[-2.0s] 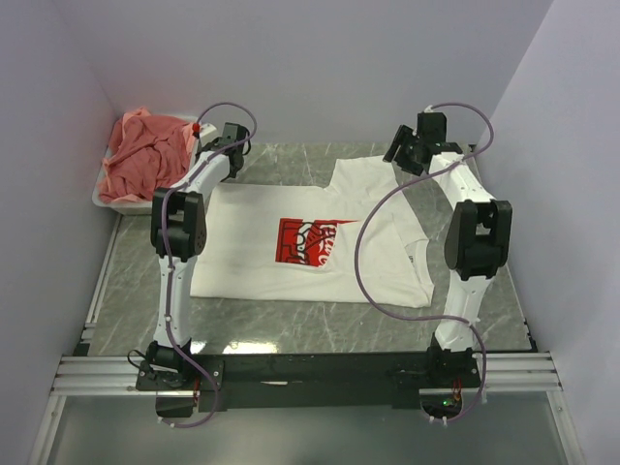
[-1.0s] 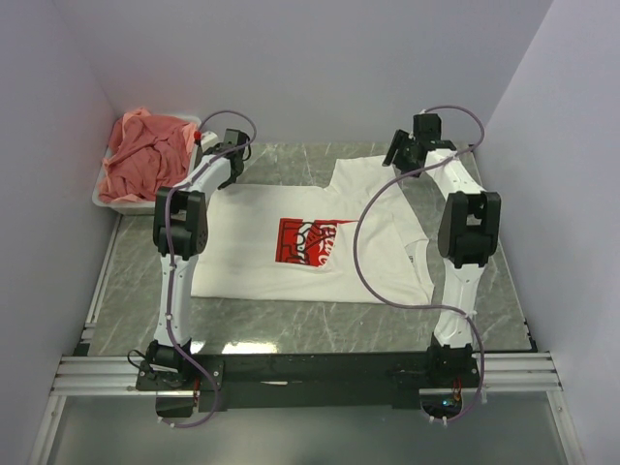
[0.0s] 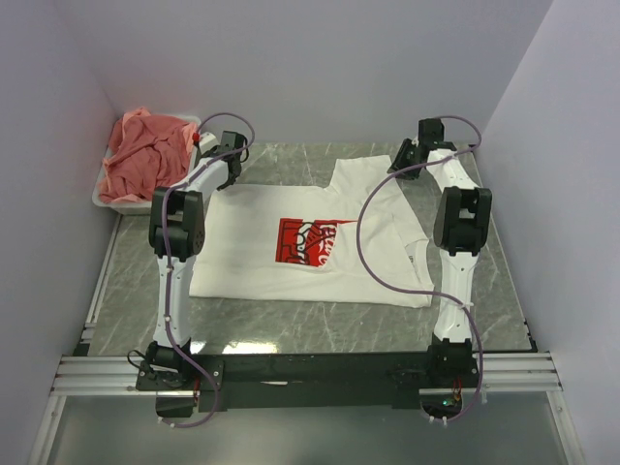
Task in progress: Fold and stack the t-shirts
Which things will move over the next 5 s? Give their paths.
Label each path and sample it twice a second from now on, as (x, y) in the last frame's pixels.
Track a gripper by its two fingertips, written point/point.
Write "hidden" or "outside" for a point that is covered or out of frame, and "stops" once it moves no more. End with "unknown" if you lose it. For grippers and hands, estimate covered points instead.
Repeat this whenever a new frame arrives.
white t-shirt with red print: (315, 239) (315, 239) (315, 239) (315, 239) (314, 238) (314, 235) (313, 237) (310, 244) (308, 247) (308, 251) (309, 254)
robot's left gripper: (220, 185)/(220, 185) (220, 185)/(220, 185) (221, 185)/(221, 185) (221, 185)/(221, 185) (219, 179)/(219, 179) (213, 177)/(213, 177) (211, 179)/(211, 179) (207, 182)/(207, 182) (205, 191)/(205, 191) (202, 198)/(202, 198) (200, 207)/(200, 207)
robot's right gripper: (388, 172)/(395, 176) (390, 170)/(392, 172) (391, 172)/(395, 174) (389, 178)/(391, 179) (391, 179)/(391, 179) (399, 164)/(399, 164) (403, 176)/(403, 176) (411, 191)/(411, 191) (413, 210)/(413, 210) (413, 220)/(413, 220) (413, 235)/(413, 235)

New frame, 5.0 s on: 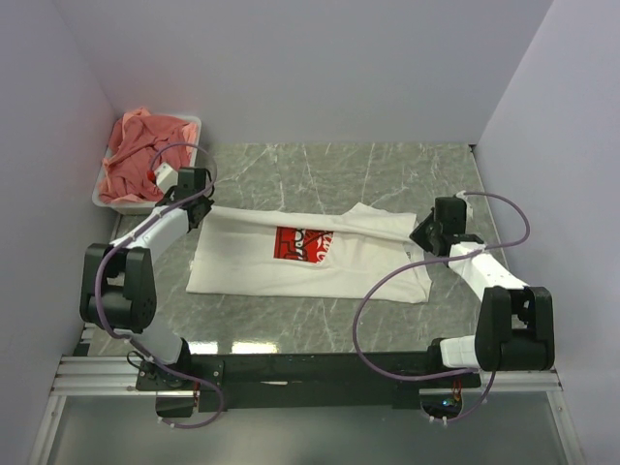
robot's left gripper: (200, 208)/(200, 208) (200, 221)/(200, 221) (201, 227)/(201, 227) (199, 228)/(206, 220) (225, 234)/(230, 229) (229, 232)/(234, 227) stops
robot's right gripper: (413, 236)/(413, 236) (412, 243)/(412, 243) (407, 248)/(410, 251) (393, 216)/(404, 224) (366, 198)/(377, 202) (357, 204)/(368, 206) (362, 208)/(362, 208) (362, 198)/(362, 198) (363, 219)/(363, 219) (357, 249)/(357, 249) (356, 262)/(356, 262)

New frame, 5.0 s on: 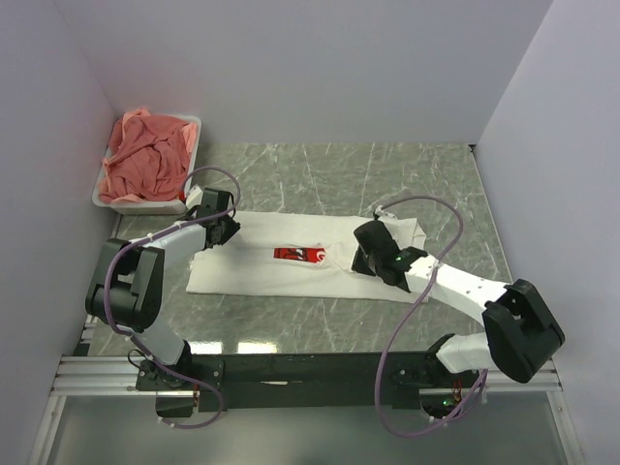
robot's left gripper: (230, 233)/(235, 229) (230, 235)/(234, 231) (233, 234)/(237, 230) (234, 232)/(238, 228) (263, 237)/(273, 231) (320, 240)/(331, 239) (326, 253)/(338, 253) (327, 256)/(337, 256) (336, 254)/(336, 254) (335, 255)/(335, 255) (328, 257)/(338, 257)
robot's right gripper: (356, 262)/(356, 262) (347, 265)/(347, 265) (342, 260)/(342, 260) (331, 255)/(331, 255) (334, 249)/(350, 256) (382, 245)/(394, 250) (384, 251)/(392, 253) (390, 255)/(390, 255) (394, 264)/(394, 264) (397, 278)/(397, 278) (388, 265)/(393, 268)

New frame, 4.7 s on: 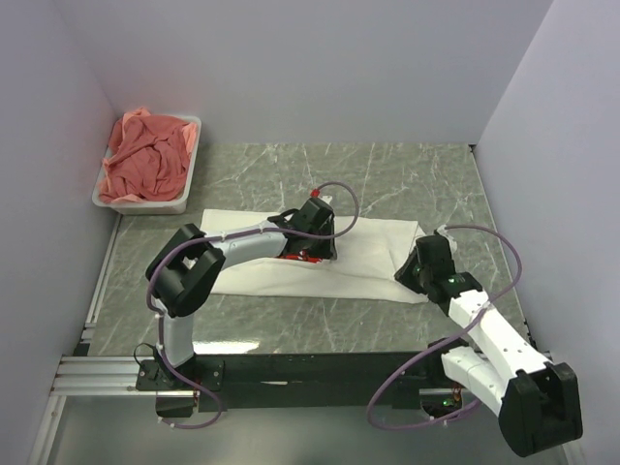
robot's left gripper: (334, 257)/(336, 257) (314, 247)/(322, 246) (308, 227)/(308, 227) (310, 247)/(310, 247) (303, 244)/(303, 244) (274, 229)/(274, 229) (256, 243)/(256, 243) (265, 271)/(265, 271) (281, 276)/(281, 276) (315, 288)/(315, 288) (318, 274)/(323, 274)
robot's right gripper: (396, 275)/(401, 278) (367, 243)/(372, 245) (349, 251)/(352, 252) (351, 263)/(354, 264) (333, 253)/(336, 254) (324, 263)/(328, 264) (335, 244)/(344, 247) (371, 261)/(380, 267) (372, 244)/(381, 249) (358, 210)/(368, 213) (348, 189)/(361, 191)

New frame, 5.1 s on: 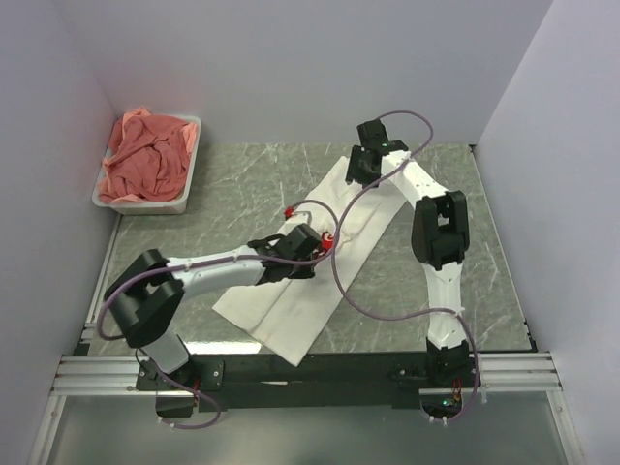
white t-shirt with red print: (317, 262) (317, 262) (321, 261) (336, 258) stops
robot's left gripper: (305, 270)/(312, 270) (284, 298)/(289, 298) (308, 316)/(309, 316) (345, 315)/(346, 315) (347, 303)/(354, 305) (307, 296)/(313, 297) (308, 310)/(309, 310) (313, 316)/(314, 317) (316, 322)/(316, 322) (313, 327)/(314, 327) (314, 329)/(314, 329)
robot's right gripper: (349, 183)/(362, 187) (352, 209)/(365, 213) (353, 215)/(365, 217) (359, 193)/(371, 195) (356, 189)/(369, 192) (358, 163)/(375, 167) (353, 238)/(362, 240) (351, 243)/(356, 244) (351, 239)/(355, 240) stops

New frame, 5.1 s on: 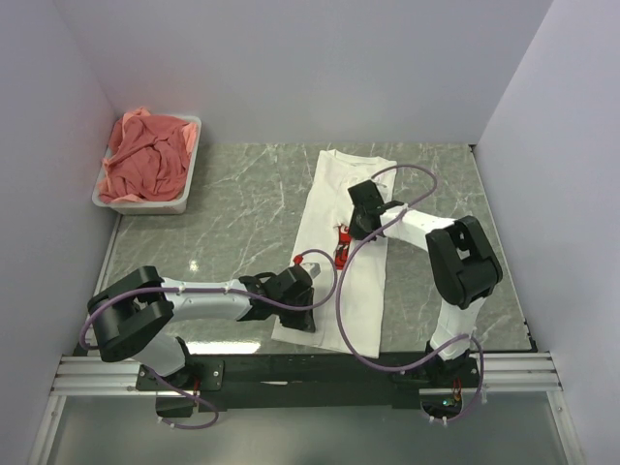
white t-shirt with red print: (340, 257) (340, 257) (340, 257) (340, 257) (340, 257) (340, 257) (340, 257) (340, 257) (340, 257) (345, 250) (347, 239)
robot's left gripper: (314, 329)/(314, 329) (314, 331)/(315, 331) (318, 336)/(320, 336) (317, 340)/(320, 340) (275, 309)/(285, 307) (265, 327)/(273, 325) (270, 333)/(279, 331) (277, 337)/(283, 336) (283, 338)/(283, 338) (295, 339)/(295, 339) (314, 273)/(314, 273)
robot's right gripper: (352, 236)/(355, 237) (349, 235)/(353, 237) (357, 231)/(364, 234) (371, 296)/(378, 299) (380, 339)/(387, 343) (377, 351)/(384, 356) (374, 351)/(381, 356) (372, 349)/(378, 354) (372, 348)/(372, 348) (386, 337)/(386, 337) (370, 289)/(370, 289)

